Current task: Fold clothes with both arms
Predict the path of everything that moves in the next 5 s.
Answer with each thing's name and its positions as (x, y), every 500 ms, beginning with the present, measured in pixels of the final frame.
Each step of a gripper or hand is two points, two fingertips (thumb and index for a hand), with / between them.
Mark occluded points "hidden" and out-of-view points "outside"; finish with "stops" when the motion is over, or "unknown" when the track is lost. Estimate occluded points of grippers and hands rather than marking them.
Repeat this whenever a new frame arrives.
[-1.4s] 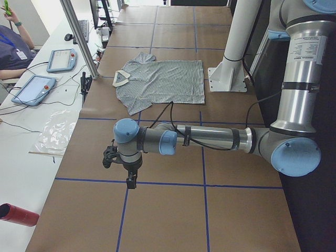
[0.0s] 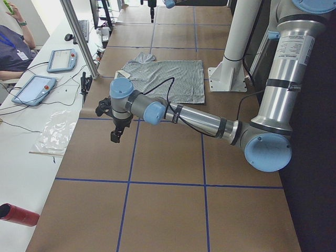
green-handled stick: (10, 11) (12, 15) (13, 19) (14, 22) (13, 22) (13, 22) (13, 22) (14, 21) (14, 20) (13, 18) (12, 17)
person's hand: (9, 9)/(7, 4) (9, 11)/(7, 6) (9, 13)/(7, 9) (10, 15)/(8, 10) (12, 16)/(9, 11) (13, 17)/(11, 13) (14, 17)/(12, 12) (14, 15)/(11, 11) (13, 14)/(10, 10) (11, 14)/(9, 9) (10, 13)/(7, 9)
robot's left gripper: (118, 138)/(128, 125) (117, 127)/(124, 114) (118, 127)/(125, 113) (118, 127)/(125, 113) (118, 127)/(125, 113) (118, 127)/(125, 113) (118, 127)/(125, 113) (118, 127)/(125, 113) (119, 129)/(125, 115) stops
robot's right gripper: (149, 27)/(150, 23) (137, 42)/(138, 38) (136, 53)/(137, 48) (139, 55)/(140, 49) (141, 56)/(142, 51) (142, 56)/(142, 53) (140, 55)/(140, 54) (140, 56)/(140, 56) (143, 67)/(143, 67) (136, 70)/(136, 70) (135, 71)/(135, 71)

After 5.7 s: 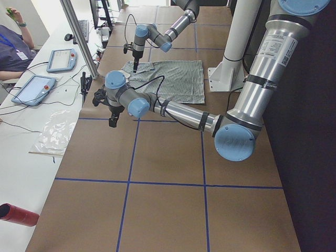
green-handled stick: (12, 16) (11, 15) (10, 15) (10, 14) (10, 14) (9, 13) (8, 13) (7, 12) (5, 14) (3, 15) (2, 17)
person's hand: (10, 14)/(7, 9) (9, 14)/(6, 9) (9, 13)/(6, 9) (9, 13)/(6, 9) (8, 13)/(5, 9) (8, 13)/(5, 8) (7, 12)/(4, 8) (7, 12)/(4, 7) (5, 13)/(2, 10) (4, 15)/(1, 12) (3, 16)/(1, 14)
robot's left gripper: (115, 126)/(121, 113) (121, 116)/(124, 104) (130, 113)/(131, 102) (130, 116)/(130, 105) (129, 118)/(130, 107) (131, 117)/(131, 108) (131, 115)/(131, 110) (132, 106)/(132, 106) (138, 91)/(138, 91) (138, 86)/(138, 86) (137, 84)/(137, 81)
robot's right gripper: (135, 73)/(136, 67) (143, 58)/(143, 51) (149, 46)/(148, 40) (148, 42)/(148, 36) stops

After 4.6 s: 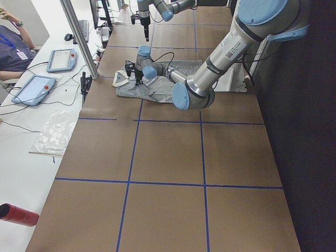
green-handled stick: (2, 16) (2, 17) (3, 18) (4, 20) (6, 21) (6, 20) (6, 18) (8, 20) (10, 22) (11, 21) (13, 20)
robot's left gripper: (137, 85)/(137, 85) (138, 84)/(136, 79) (140, 84)/(139, 74) (148, 91)/(150, 80) (156, 90)/(159, 80) (157, 90)/(160, 80) (158, 89)/(161, 78) (158, 88)/(161, 78) (159, 88)/(162, 78) (175, 91)/(173, 81) (198, 97)/(193, 88)
robot's right gripper: (148, 42)/(148, 36) (148, 42)/(148, 36) (148, 42)/(149, 36) (163, 47)/(165, 42) (187, 57)/(188, 51) (198, 62)/(199, 56) (199, 64)/(200, 58) (200, 64)/(201, 60) (201, 62)/(201, 62) (200, 61)/(200, 61) (199, 59)/(199, 59)

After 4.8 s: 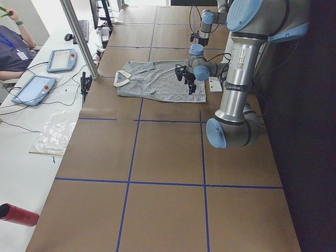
striped polo shirt: (162, 81) (162, 81) (162, 80) (162, 80) (162, 80) (162, 80) (165, 78) (168, 77) (167, 77) (166, 78) (163, 78)
green-handled stick: (12, 20) (15, 21) (18, 22) (20, 22) (18, 21) stops
robot's left gripper: (190, 95)/(186, 85) (205, 101)/(199, 92) (209, 104)/(203, 97) (209, 105)/(203, 98) (207, 103)/(205, 100) (206, 100)/(206, 100) (207, 91)/(207, 91) (217, 87)/(217, 87) (221, 81)/(221, 80) (198, 82)/(198, 82) (170, 85)/(170, 85)
robot's right gripper: (199, 60)/(199, 59) (198, 59)/(198, 59) (198, 59)/(198, 59) (198, 59)/(198, 58) (198, 58)/(198, 58) (198, 58)/(198, 58) (201, 56)/(201, 55) (207, 47)/(207, 47) (206, 45)/(206, 45) (190, 45)/(190, 44) (164, 47)/(164, 47)

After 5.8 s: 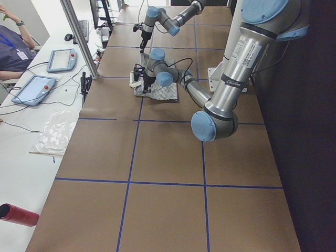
striped polo shirt: (156, 78) (156, 79) (155, 80) (155, 80) (155, 80) (155, 80) (157, 78) (161, 75) (166, 72) (174, 69) (174, 69)
robot's left gripper: (144, 93)/(144, 93) (142, 94)/(142, 94) (142, 94)/(141, 91) (143, 93)/(141, 83) (143, 89)/(142, 79) (143, 89)/(142, 79) (143, 90)/(142, 79) (144, 89)/(142, 78) (144, 87)/(142, 77) (145, 86)/(144, 75) (158, 85)/(156, 75)
robot's right gripper: (142, 53)/(142, 53) (141, 54)/(141, 54) (141, 55)/(142, 54) (148, 57)/(151, 52) (164, 59)/(167, 55) (168, 61)/(171, 56) (171, 62)/(172, 59) (173, 60)/(173, 60) (185, 53)/(185, 53) (202, 52)/(203, 50) (196, 52)/(197, 48)

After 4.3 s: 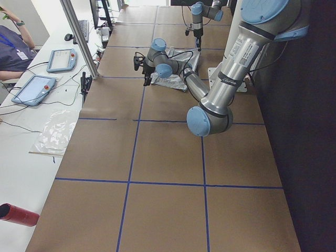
striped polo shirt: (174, 69) (174, 69) (174, 69) (174, 69) (174, 69) (173, 69) (170, 71) (165, 76) (161, 77) (158, 78) (156, 79)
green-handled stick: (16, 24) (18, 25) (18, 25) (16, 22) (17, 23) (20, 22) (23, 20) (23, 20) (23, 20) (23, 20) (22, 23)
robot's left gripper: (145, 86)/(143, 75) (151, 85)/(150, 74) (176, 86)/(171, 78) (187, 92)/(181, 84) (186, 92)/(181, 87) (183, 88)/(182, 87) (170, 89)/(170, 89) (147, 91)/(147, 91) (129, 87)/(129, 87) (125, 86)/(124, 80) (125, 89)/(126, 79)
robot's right gripper: (199, 51)/(199, 51) (200, 53)/(200, 49) (186, 48)/(188, 45) (182, 48)/(184, 45) (182, 48)/(184, 45) (182, 47)/(184, 45) (181, 47)/(183, 45) (180, 47)/(183, 44) (180, 47)/(182, 45) (179, 49)/(181, 46) (174, 56)/(176, 51)

